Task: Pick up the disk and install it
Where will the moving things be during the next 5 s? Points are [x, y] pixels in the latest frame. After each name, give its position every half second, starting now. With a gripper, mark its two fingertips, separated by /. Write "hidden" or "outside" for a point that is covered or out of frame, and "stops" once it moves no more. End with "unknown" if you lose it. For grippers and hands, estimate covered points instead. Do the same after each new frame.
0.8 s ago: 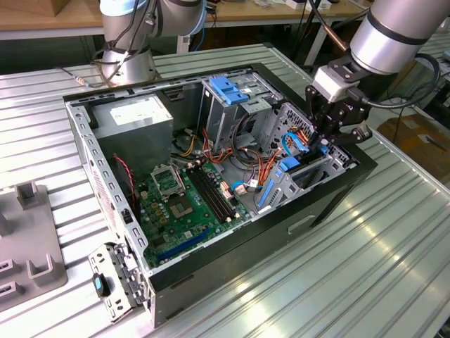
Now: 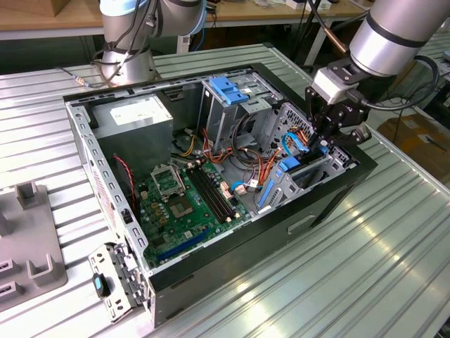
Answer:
gripper: [314, 143]/[317, 145] [314, 143]/[316, 146] [313, 145]/[316, 147] [313, 145]/[315, 148] [313, 146]/[315, 148] [312, 145]/[316, 149] [312, 143]/[317, 148] [315, 138]/[320, 143] [318, 133]/[323, 139] stops

